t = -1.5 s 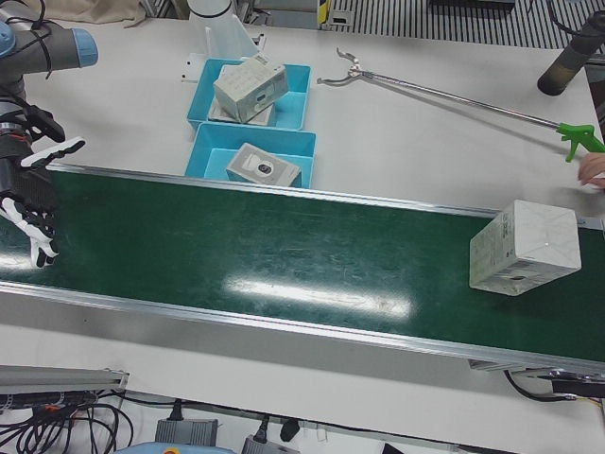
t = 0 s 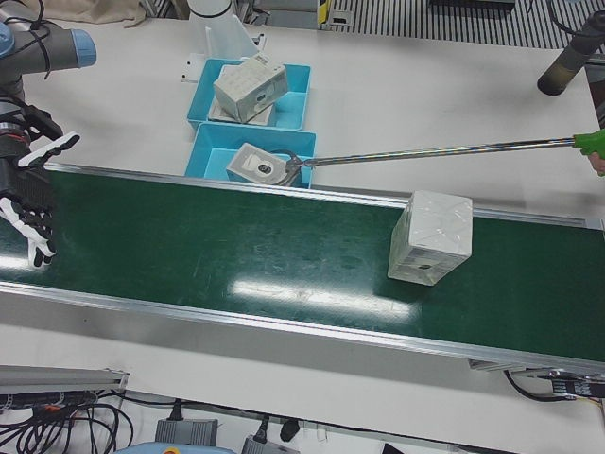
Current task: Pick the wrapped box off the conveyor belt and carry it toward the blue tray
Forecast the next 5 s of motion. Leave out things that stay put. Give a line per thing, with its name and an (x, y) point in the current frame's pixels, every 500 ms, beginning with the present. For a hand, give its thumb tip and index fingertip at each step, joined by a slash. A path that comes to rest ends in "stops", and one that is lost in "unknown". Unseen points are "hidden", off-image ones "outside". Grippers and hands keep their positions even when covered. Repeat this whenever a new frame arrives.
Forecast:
large plastic-wrapped white box: (430, 237) (398, 234) (365, 230) (334, 226) (303, 223) (276, 219) (248, 216) (218, 213) (187, 210) (155, 207) (122, 203)
small wrapped white box with round pictures: (263, 170) (262, 121) (260, 71) (278, 58) (305, 64) (321, 76) (336, 90) (350, 104) (364, 118) (372, 124) (340, 103)
small wrapped white box with label: (251, 88) (251, 86) (251, 84) (258, 81) (269, 79) (276, 81) (281, 83) stops
metal reacher tool with green handle: (452, 151) (453, 113) (453, 75) (461, 53) (473, 41) (480, 65) (488, 92) (504, 105) (519, 118) (528, 127) (502, 116)
left black-and-white robot hand: (78, 136)/(36, 265) (75, 139)/(31, 265) (73, 142)/(25, 266) (85, 143)/(33, 260) (105, 143)/(48, 250) (98, 134)/(39, 248) (89, 126)/(29, 248) (84, 130)/(24, 251) (80, 135)/(20, 254) (77, 139)/(18, 257) (78, 143)/(21, 259)
human hand on the right: (595, 154)/(590, 159) outside outside outside (602, 108)/(597, 118) (603, 122)/(600, 131) (603, 136)/(602, 145) outside outside outside outside

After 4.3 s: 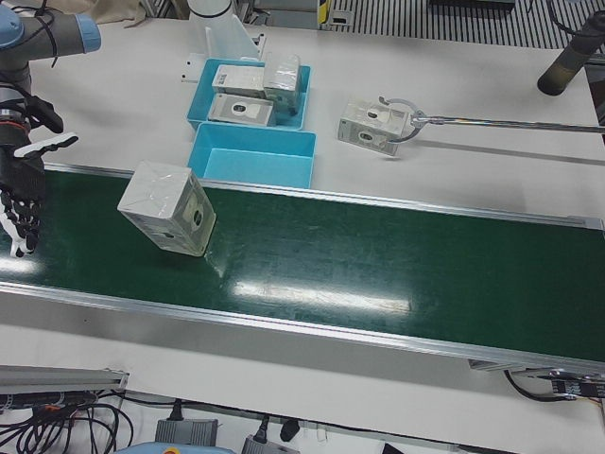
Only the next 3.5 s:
large plastic-wrapped white box: (168, 208) (133, 204) (103, 200) (86, 194) (71, 188) (63, 178) (113, 140) (164, 103)
small wrapped white box with round pictures: (372, 127) (371, 119) (288, 76) (271, 77) (267, 87) (263, 96) stops
metal reacher tool with green handle: (529, 126) (524, 128) (465, 95) (460, 85) (465, 80) (468, 76) (462, 86) (456, 97)
left black-and-white robot hand: (77, 137)/(17, 256) (77, 141)/(20, 258) (79, 147)/(22, 261) (75, 150)/(38, 251) (69, 152)/(56, 240) (69, 150)/(78, 226) (114, 104)/(126, 184) (159, 58)/(175, 143)
human hand on the right: outside outside (596, 137)/(589, 143) (597, 136)/(590, 143) (598, 135)/(591, 142) (596, 137)/(590, 144) (564, 162)/(559, 169) (532, 187)/(527, 193)

